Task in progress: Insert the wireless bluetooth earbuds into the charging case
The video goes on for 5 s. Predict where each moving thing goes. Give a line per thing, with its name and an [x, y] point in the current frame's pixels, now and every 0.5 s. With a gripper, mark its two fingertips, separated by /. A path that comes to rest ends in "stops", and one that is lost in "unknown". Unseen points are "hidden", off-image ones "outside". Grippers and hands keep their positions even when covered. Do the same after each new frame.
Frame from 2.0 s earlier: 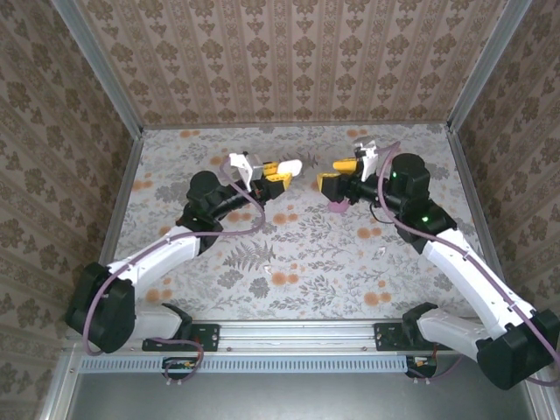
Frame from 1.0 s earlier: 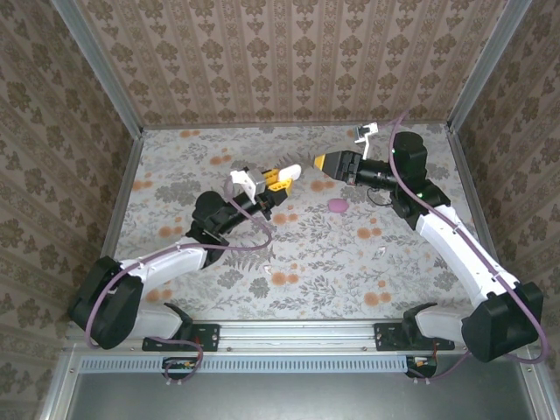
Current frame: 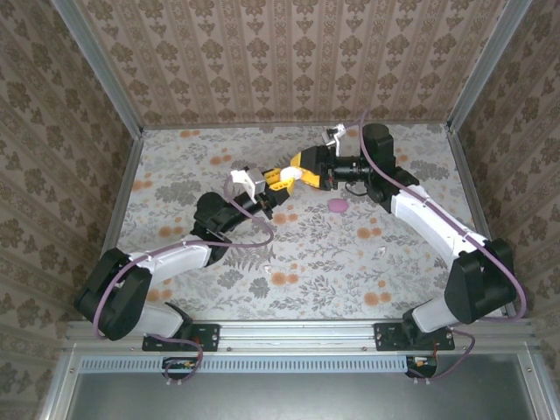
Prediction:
robot's right gripper: [292, 164]/[297, 175] [290, 167]/[294, 176] [291, 169]/[297, 176] [300, 170]/[310, 173] [303, 180]/[314, 177] [301, 179]/[313, 177] [300, 174]/[312, 174] [299, 170]/[311, 170] [299, 179]/[311, 175] [301, 172]/[312, 170] [301, 162]/[315, 162]

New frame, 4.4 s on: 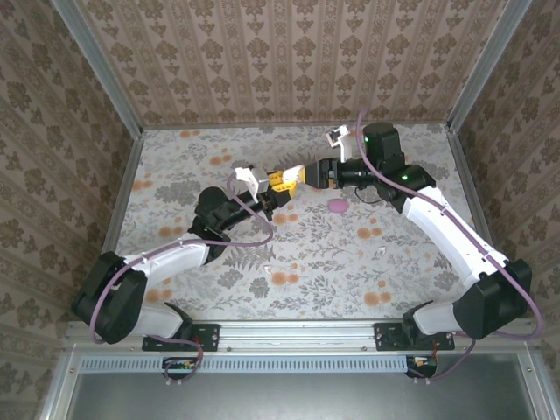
white earbud: [382, 251] [382, 251] [382, 251] [382, 251] [382, 251] [382, 251] [382, 251] [373, 252] [363, 251] stops
robot's right gripper: [300, 174]/[312, 171] [300, 164]/[313, 164] [350, 156]/[375, 159] [382, 227]/[395, 238] [375, 240]/[389, 246] [376, 247]/[388, 251] [377, 250]/[386, 252] [366, 250]/[375, 251] [356, 250]/[367, 250] [357, 248]/[367, 248] [358, 246]/[368, 246]

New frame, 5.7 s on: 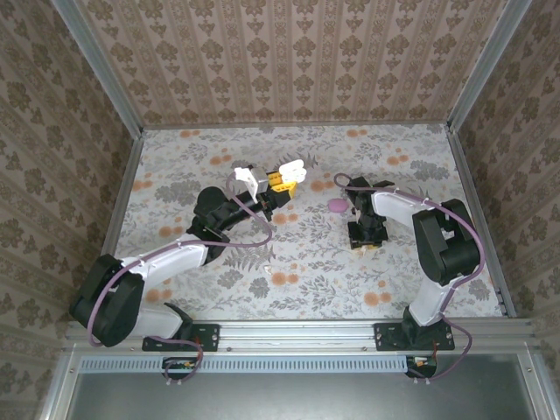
robot's right gripper: [358, 248]/[368, 247] [359, 248]/[367, 247] [359, 240]/[366, 240] [349, 185]/[356, 184] [320, 166]/[328, 163] [307, 163]/[314, 160] [305, 165]/[312, 162] [303, 165]/[309, 163] [302, 169]/[308, 166] [300, 171]/[308, 167] [296, 176]/[308, 169]

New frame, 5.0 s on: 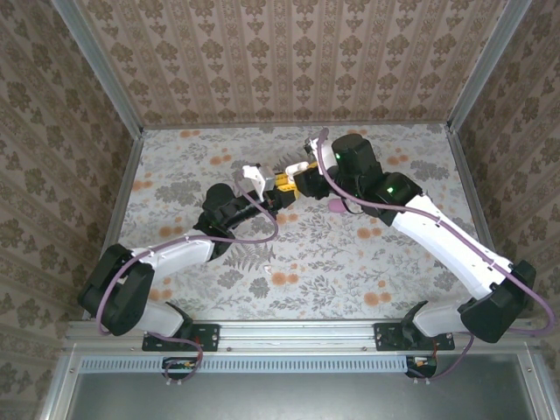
white charging case: [297, 173] [297, 173] [296, 172] [282, 174] [259, 179] [235, 176] [208, 174] [194, 179] [192, 181] [193, 182] [201, 178]
white earbud: hidden hidden [303, 173] [290, 176] [269, 180] [244, 177] [217, 175] [202, 178] [201, 181] [201, 181] [210, 178]
robot's left gripper: [297, 179]/[300, 184] [297, 179]/[300, 183] [297, 179]/[300, 183] [285, 179]/[288, 184] [260, 185]/[264, 190] [239, 185]/[244, 189] [201, 177]/[206, 179] [195, 187]/[200, 189] [195, 189]/[200, 191] [195, 189]/[200, 190] [201, 185]/[206, 186]
robot's right gripper: [296, 177]/[308, 169] [298, 169]/[314, 162] [308, 160]/[325, 156] [345, 169]/[362, 174] [323, 213]/[336, 218] [299, 239]/[311, 241] [272, 264]/[285, 262] [263, 269]/[275, 264] [261, 268]/[273, 263] [267, 266]/[274, 263] [308, 259]/[317, 258]

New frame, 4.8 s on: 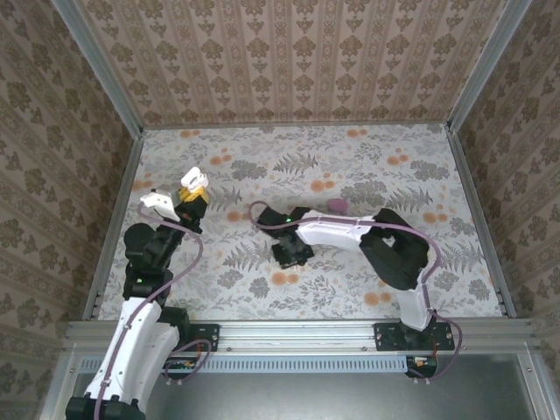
white charging case: [194, 179] [212, 177] [216, 176] [216, 175] [216, 173] [217, 171] [218, 171] stops
white earbud: [203, 178] [220, 177] [225, 176] [225, 175] [226, 174] [227, 172] stops
robot's left gripper: [196, 187]/[201, 188] [213, 184]/[218, 185] [217, 183]/[222, 185] [218, 182]/[222, 184] [218, 180]/[222, 182] stops
robot's right gripper: [288, 263]/[295, 261] [313, 253]/[325, 253] [310, 254]/[321, 253] [311, 257]/[322, 257] [313, 260]/[323, 260] [317, 261]/[327, 261] [321, 258]/[329, 260] [329, 254]/[339, 257] [320, 248]/[329, 250] [319, 253]/[328, 255] [325, 256]/[333, 258]

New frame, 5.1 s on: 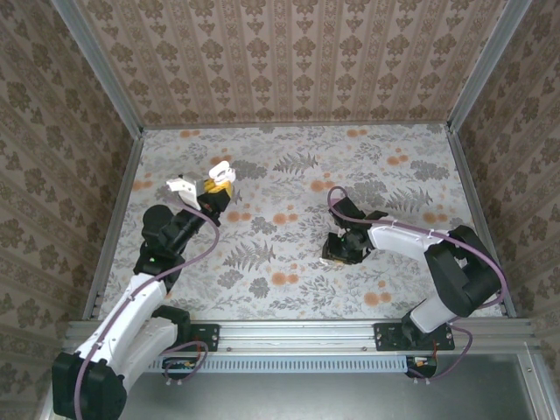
white charging case: [222, 173] [224, 173] [224, 172] [224, 172] [224, 172] [234, 173] [256, 174] [275, 177] [294, 179] [306, 181] [307, 183]
white earbud: [231, 174] [232, 174] [233, 173] [233, 173] [233, 173] [243, 174] [257, 175] hidden hidden hidden hidden
robot's left gripper: [223, 180]/[227, 182] [225, 180]/[230, 182] [225, 180]/[230, 182] [225, 180]/[229, 182] [225, 180]/[229, 182] [228, 179]/[233, 181] [266, 182]/[270, 185] [296, 188]/[299, 191] [304, 187]/[308, 191] stops
robot's right gripper: [326, 257]/[335, 259] [320, 252]/[334, 253] [317, 257]/[330, 252] [318, 259]/[328, 255] [319, 260]/[327, 256] [319, 248]/[326, 246] [329, 202]/[335, 202] [326, 185]/[332, 186] [311, 179]/[317, 180] [307, 174]/[314, 175] [302, 176]/[310, 177]

